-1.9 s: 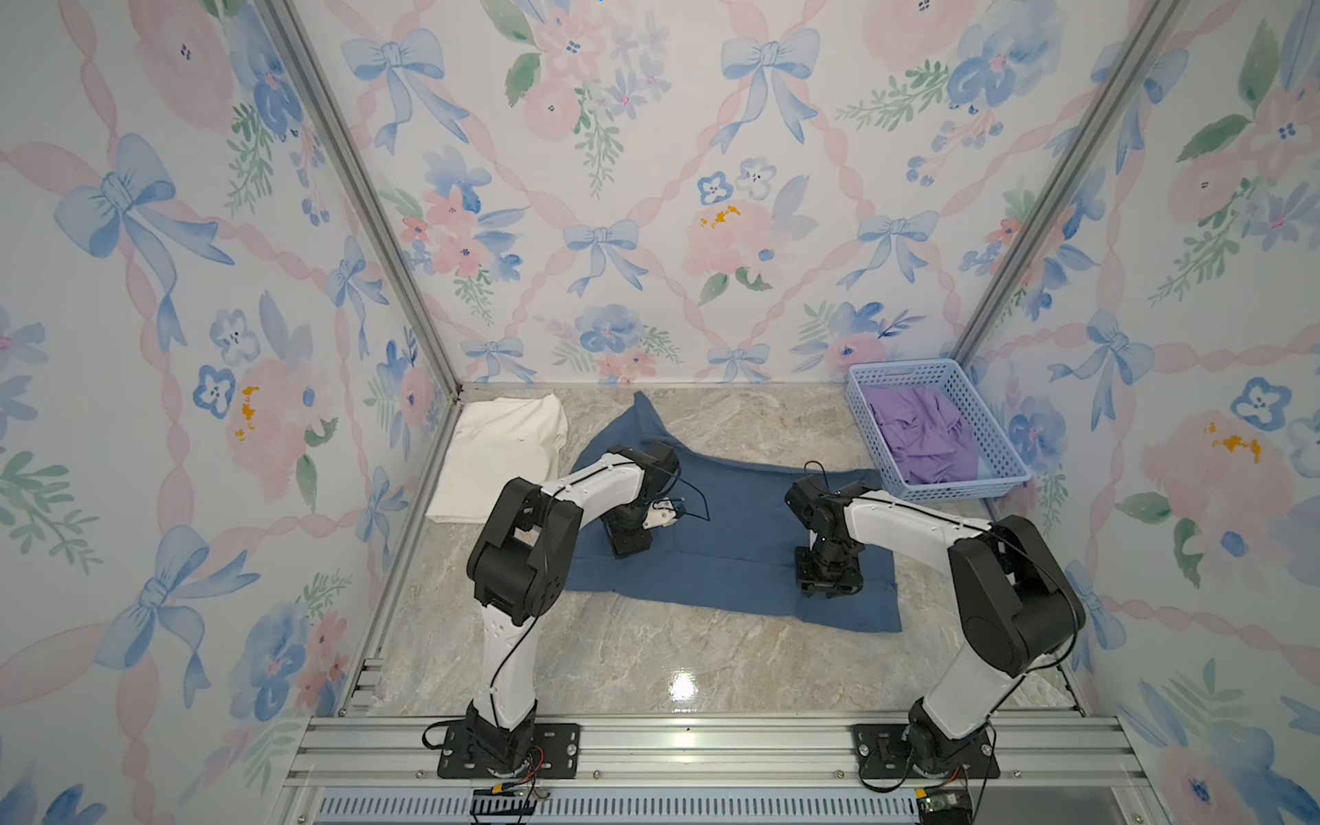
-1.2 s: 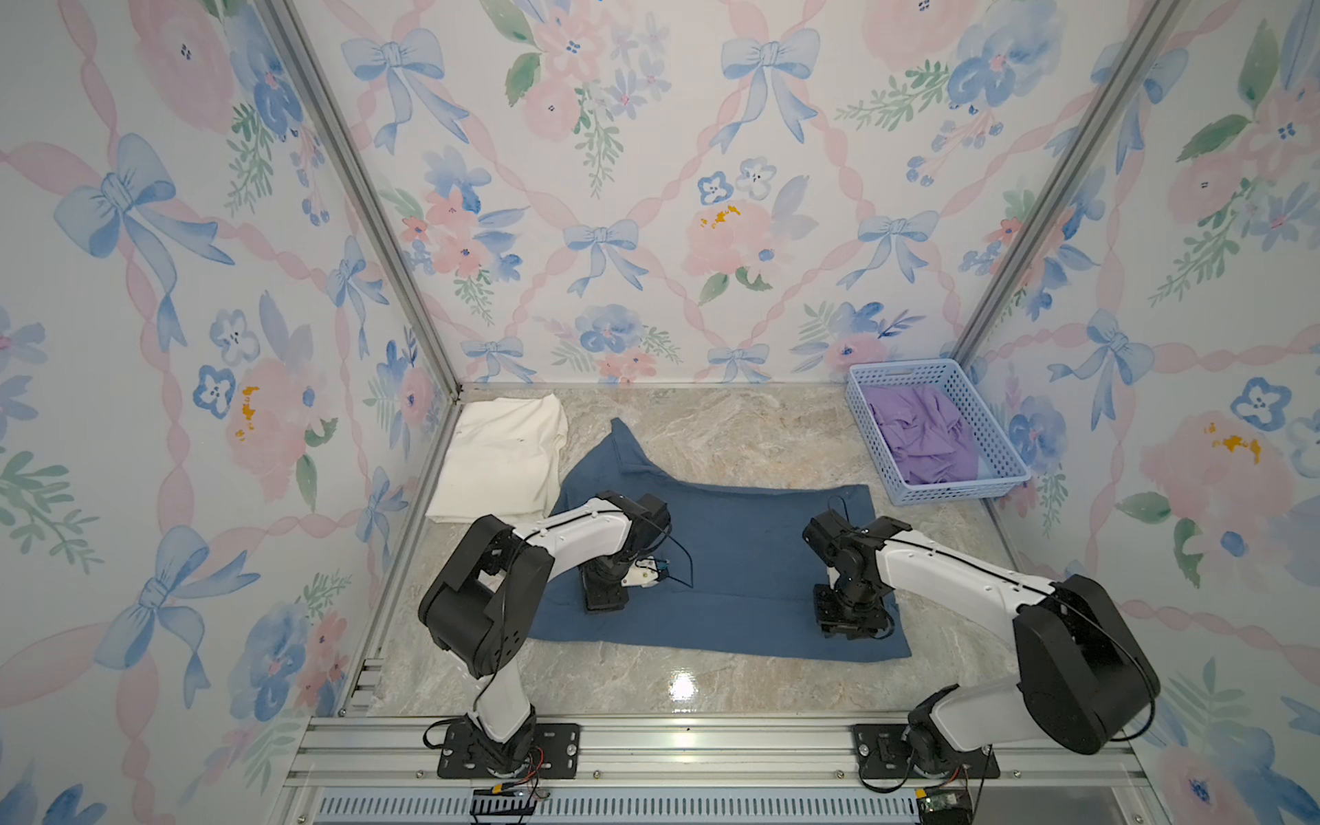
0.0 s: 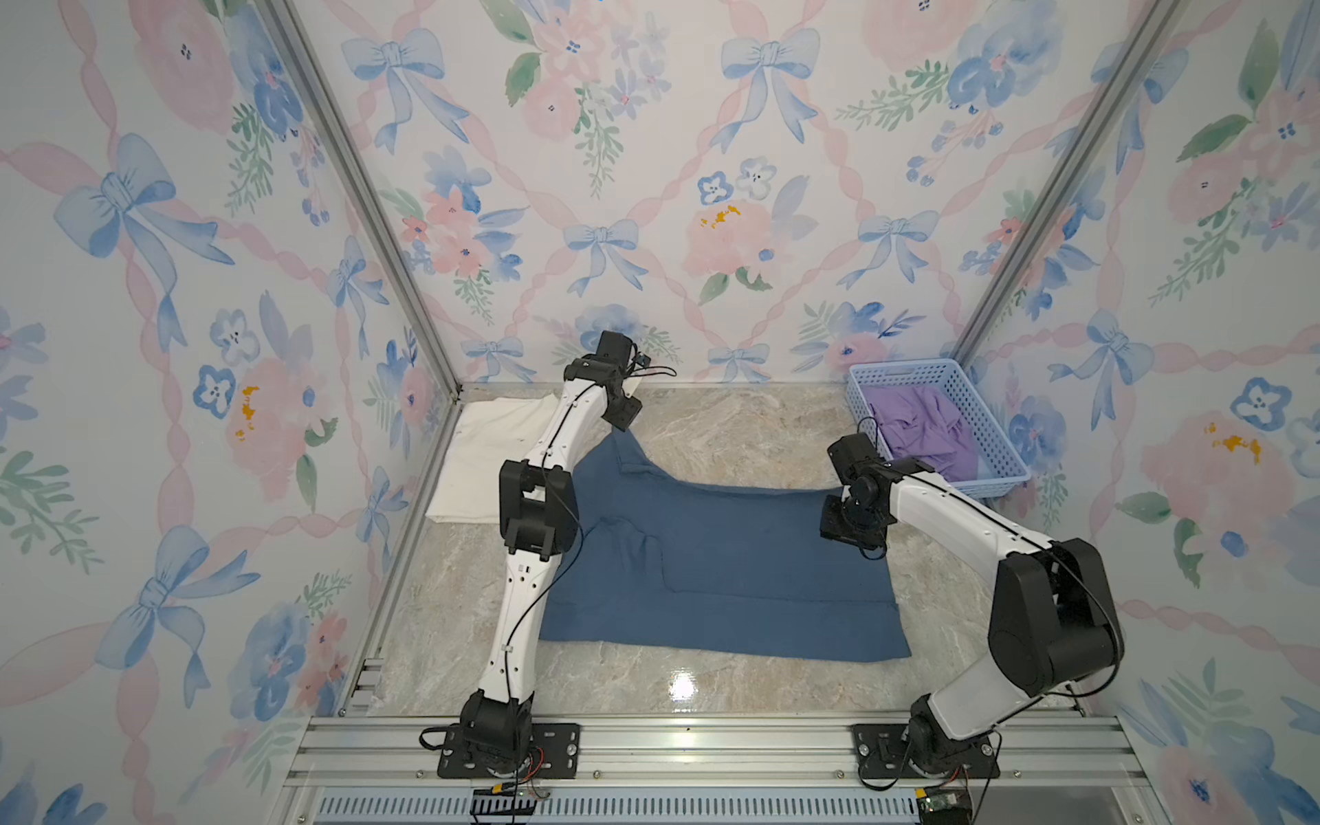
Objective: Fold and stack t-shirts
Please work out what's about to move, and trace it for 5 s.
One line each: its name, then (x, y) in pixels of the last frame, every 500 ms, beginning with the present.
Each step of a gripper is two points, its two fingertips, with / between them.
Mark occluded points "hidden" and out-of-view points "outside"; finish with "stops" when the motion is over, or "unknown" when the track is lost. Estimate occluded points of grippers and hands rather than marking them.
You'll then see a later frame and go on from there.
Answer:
robot's right gripper: (826, 534)/(850, 540) (823, 545)/(847, 551) (820, 550)/(843, 557) (819, 550)/(841, 556) (810, 548)/(833, 554) (809, 551)/(831, 557) (833, 509)/(856, 518) (838, 490)/(859, 499) (856, 474)/(876, 484) stops

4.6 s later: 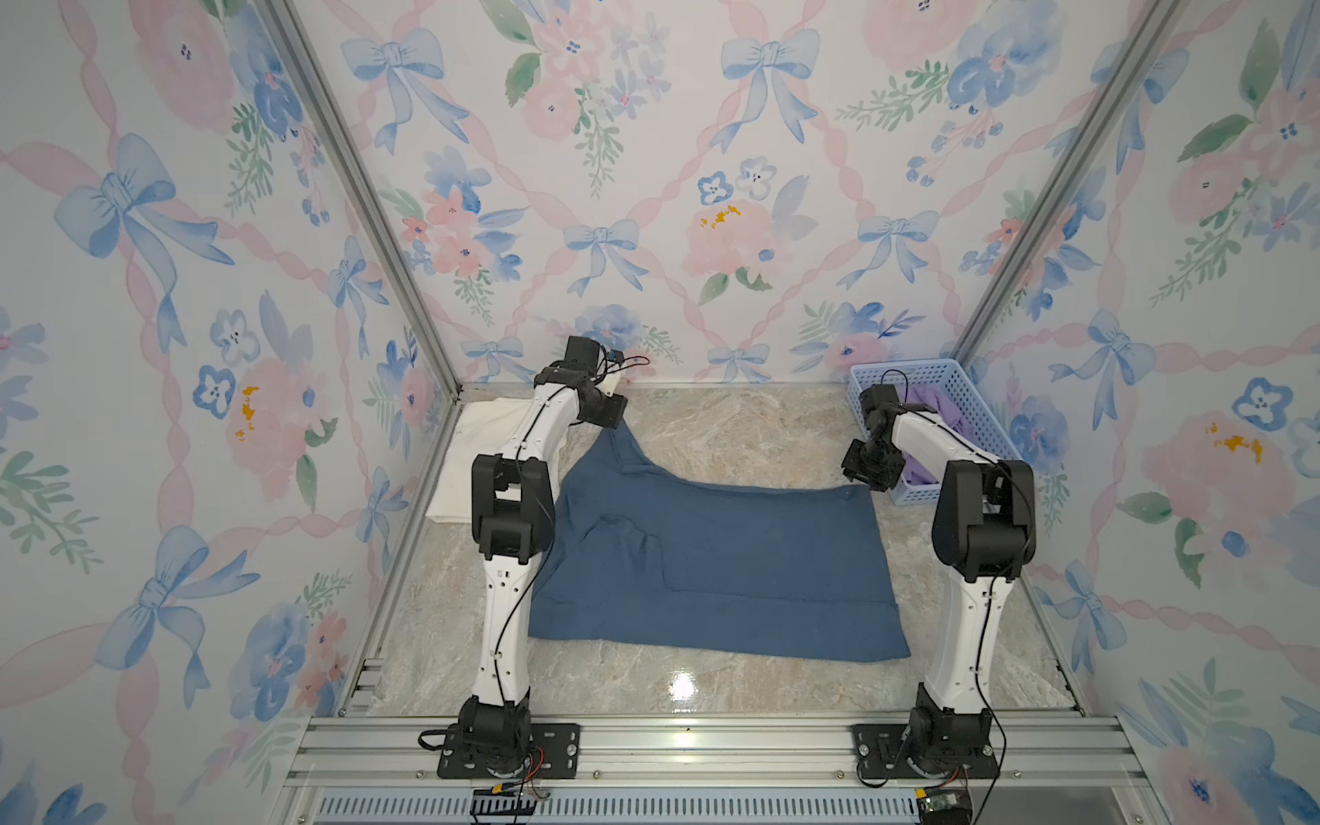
robot's left gripper: (617, 415)/(617, 415) (614, 410)/(614, 410) (614, 405)/(614, 405) (614, 404)/(614, 404) (608, 403)/(608, 403) (607, 412)/(607, 412) (599, 421)/(599, 421) (599, 464)/(599, 464) (592, 482)/(592, 482) (593, 493)/(593, 493) (589, 520)/(589, 520)
robot's right gripper: (854, 479)/(871, 487) (855, 478)/(869, 484) (852, 474)/(868, 480) (851, 481)/(869, 488) (857, 489)/(858, 490) (861, 511)/(861, 511) (874, 496)/(874, 496) (875, 510)/(875, 510) (882, 520)/(882, 520) (883, 534)/(883, 534) (875, 549)/(876, 549)

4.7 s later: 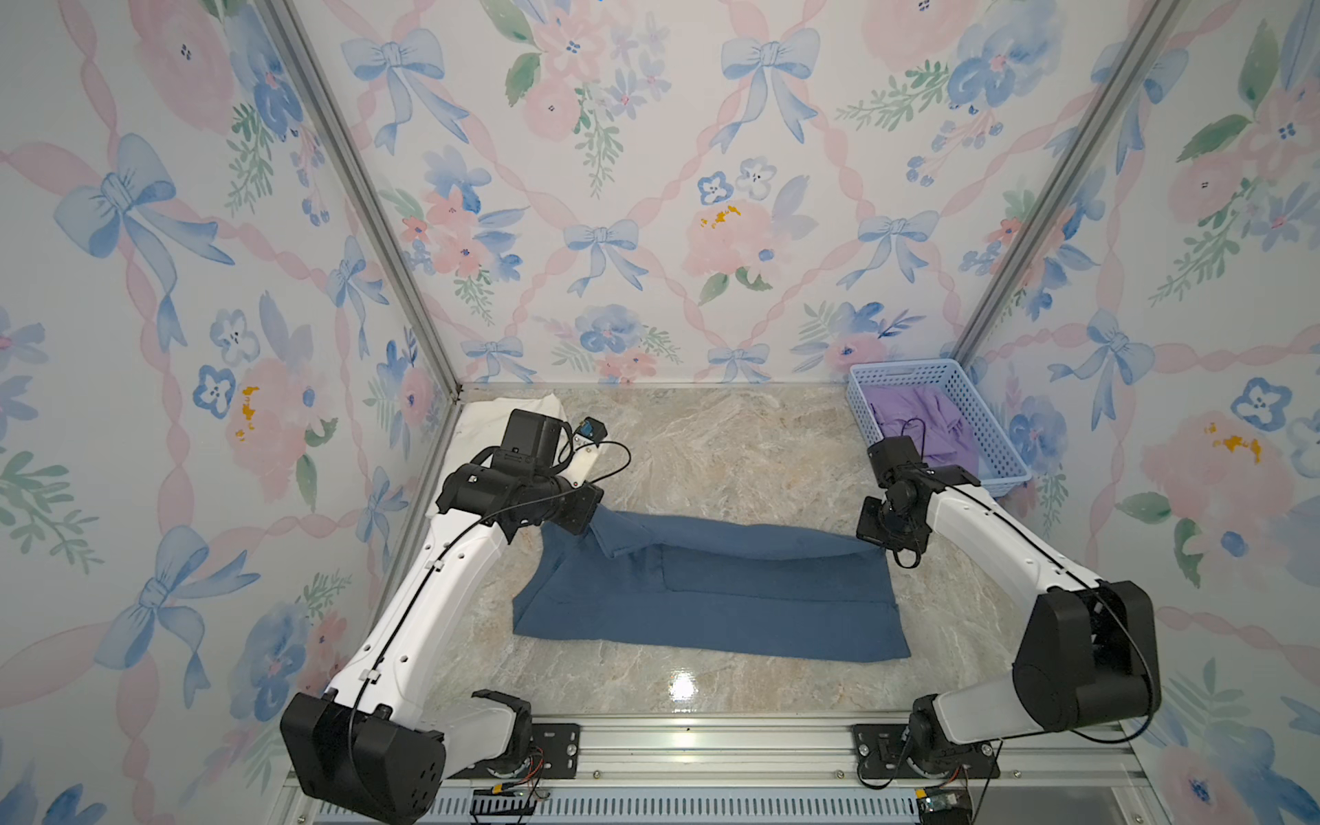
blue t-shirt: (707, 584) (707, 585) (707, 587) (707, 588) (707, 588) (711, 583) (722, 564) (737, 535) (741, 527) (738, 532) (731, 537)
robot's left gripper: (593, 500)/(593, 500) (585, 523)/(585, 523) (577, 533)/(577, 533) (558, 561)/(574, 577) (582, 528)/(597, 543) (587, 520)/(598, 533) (605, 479)/(617, 494) (646, 431)/(661, 449) (643, 447)/(661, 466) (627, 462)/(647, 478) (633, 432)/(653, 449)
robot's right gripper: (880, 539)/(880, 539) (875, 553)/(876, 553) (880, 553)/(880, 553) (871, 559)/(889, 566) (853, 557)/(864, 560) (822, 553)/(828, 556) (815, 556)/(823, 560) (805, 579)/(814, 584) (785, 580)/(795, 580) (776, 596)/(786, 595) (705, 606)/(714, 604)

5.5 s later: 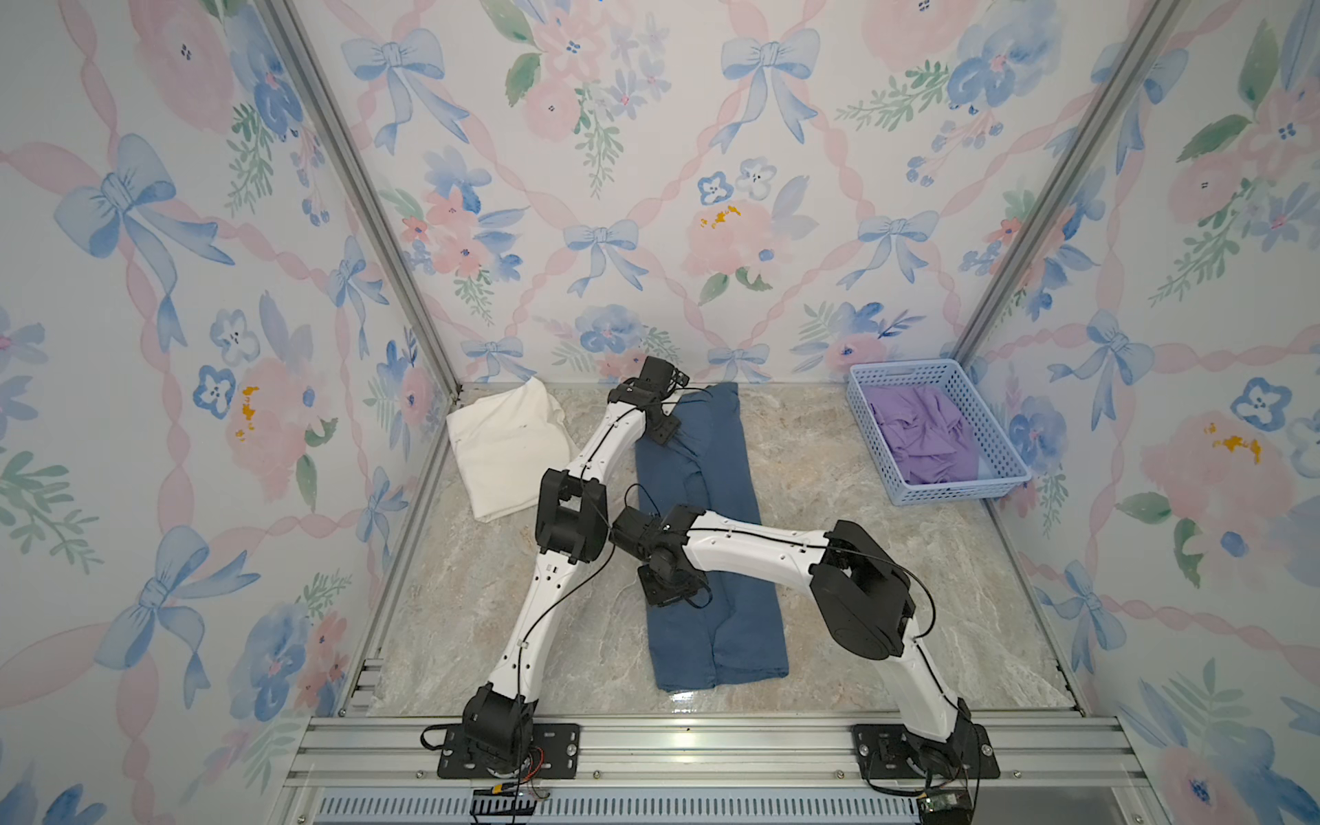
robot's left gripper: (646, 417)/(668, 432) (634, 438)/(660, 454) (675, 535)/(695, 557) (696, 547)/(717, 571) (721, 586)/(739, 612) (745, 614)/(758, 643) (740, 593)/(753, 622) (710, 558)/(722, 587) (711, 513)/(728, 543) (672, 531)/(689, 559) (664, 518)/(682, 541)
robot's right gripper: (664, 596)/(675, 592) (728, 565)/(739, 562) (756, 576)/(764, 575) (772, 585)/(782, 585) (794, 583)/(804, 584) (810, 570)/(820, 572) (834, 550)/(844, 554) (838, 548)/(848, 551) (820, 554)/(834, 557) (794, 573)/(808, 573) (752, 599)/(764, 597)

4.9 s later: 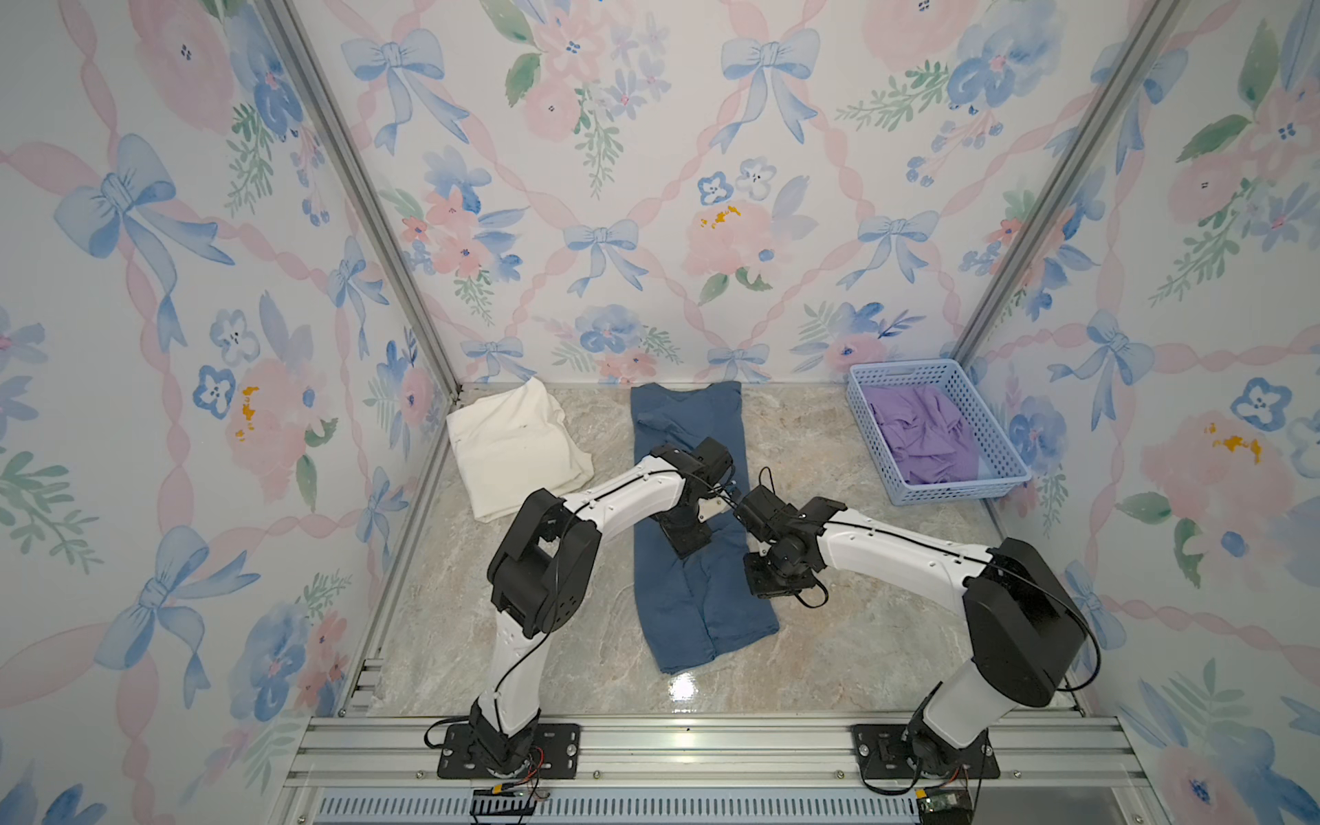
blue t-shirt: (697, 524) (694, 528) (693, 531) (693, 532) (693, 532) (693, 532) (693, 532) (693, 532) (695, 531) (695, 522) (691, 493)
robot's left gripper: (671, 526)/(688, 552) (644, 494)/(665, 512) (645, 490)/(666, 508) (638, 492)/(661, 512) (628, 594)/(643, 627) (631, 632)/(643, 666) (626, 655)/(636, 681) (638, 658)/(638, 658) (643, 645)/(643, 645) (644, 629)/(644, 629) (658, 555)/(658, 555)
robot's right gripper: (757, 591)/(769, 589) (743, 625)/(755, 623) (739, 655)/(750, 652) (743, 628)/(764, 621) (758, 645)/(780, 639) (752, 662)/(773, 655) (749, 667)/(770, 660) (755, 669)/(774, 662) (749, 671)/(767, 664) (752, 666)/(753, 666) (751, 556)/(752, 555)

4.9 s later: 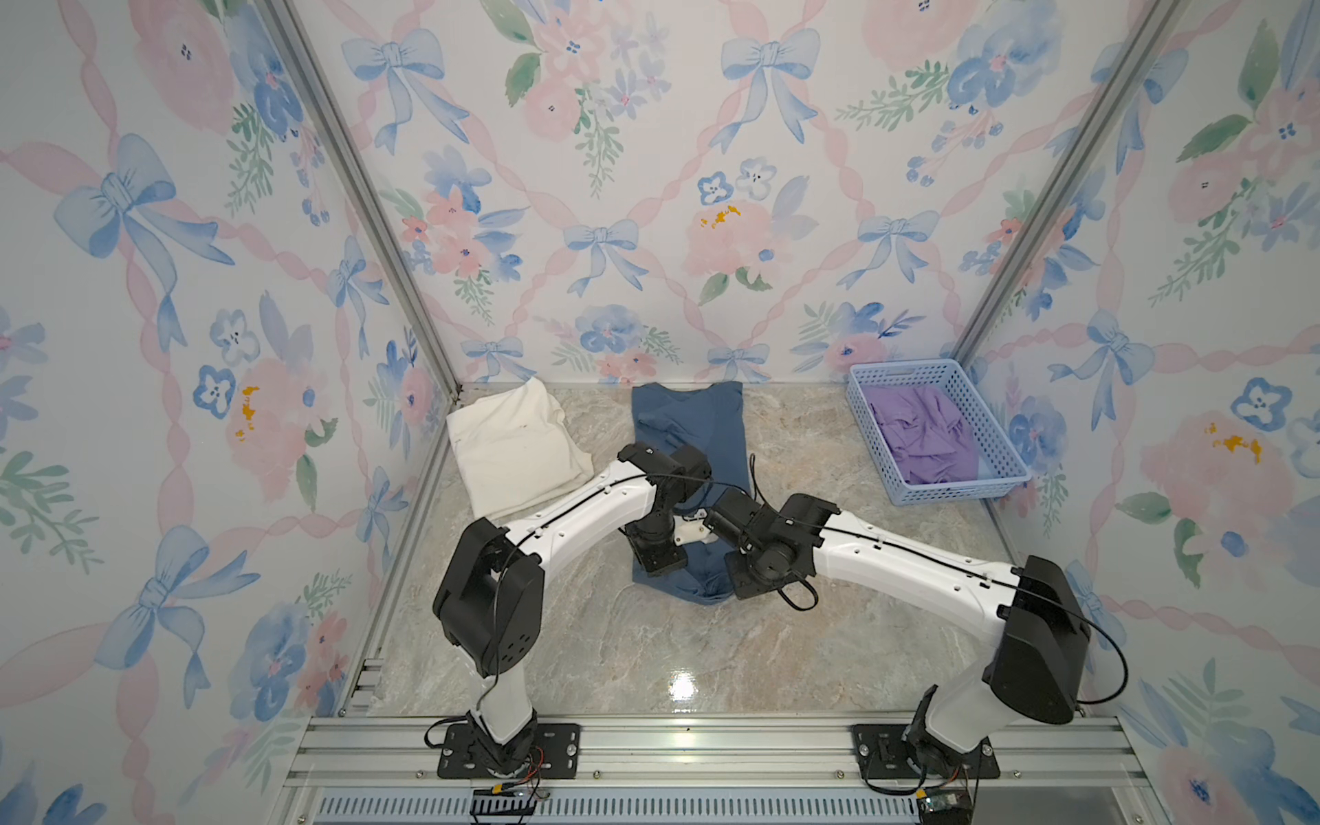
blue t-shirt: (691, 495) (693, 483) (691, 473) stops
robot's left gripper: (658, 574)/(658, 574) (655, 508)/(655, 508) (656, 487)/(656, 487) (654, 475)/(654, 475) (645, 463)/(653, 469) (647, 461)/(658, 467) (666, 466)/(672, 470) (644, 467)/(652, 471) (637, 457)/(652, 466) (619, 533)/(632, 544) (621, 527)/(635, 538)
robot's right gripper: (753, 578)/(754, 577) (743, 525)/(744, 525) (738, 488)/(739, 488) (737, 466)/(738, 466) (735, 474)/(749, 472) (742, 466)/(751, 465) (726, 458)/(726, 458) (730, 464)/(730, 464) (727, 485)/(743, 486) (728, 547)/(745, 544) (728, 541)/(747, 539)

